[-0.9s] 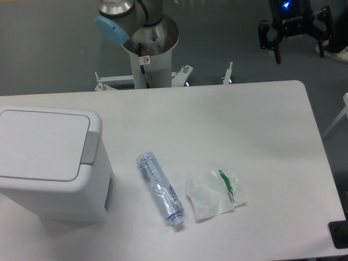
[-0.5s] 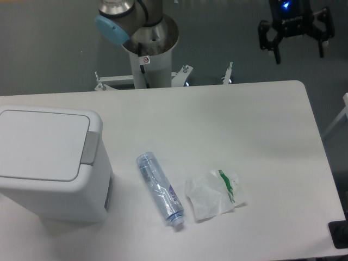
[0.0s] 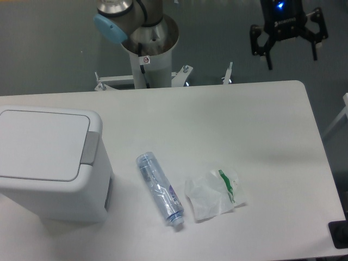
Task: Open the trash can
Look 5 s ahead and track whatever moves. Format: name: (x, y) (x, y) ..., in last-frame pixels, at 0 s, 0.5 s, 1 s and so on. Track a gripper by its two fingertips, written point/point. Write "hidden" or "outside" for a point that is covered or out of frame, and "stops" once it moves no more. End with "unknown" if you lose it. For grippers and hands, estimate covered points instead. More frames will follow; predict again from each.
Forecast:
white trash can lid: (41, 145) (41, 145) (41, 145) (41, 145) (41, 145) (41, 145) (41, 145) (38, 143) (35, 141) (3, 128) (3, 128)
gripper: (316, 57)/(274, 66) (286, 73)/(246, 86) (239, 114)/(200, 127) (187, 142)/(149, 154) (147, 151)/(106, 159) (136, 150)/(95, 157) (135, 150)/(95, 158) (135, 150)/(95, 158) (135, 150)/(95, 157) (137, 145)/(95, 152) (190, 127)/(151, 140)

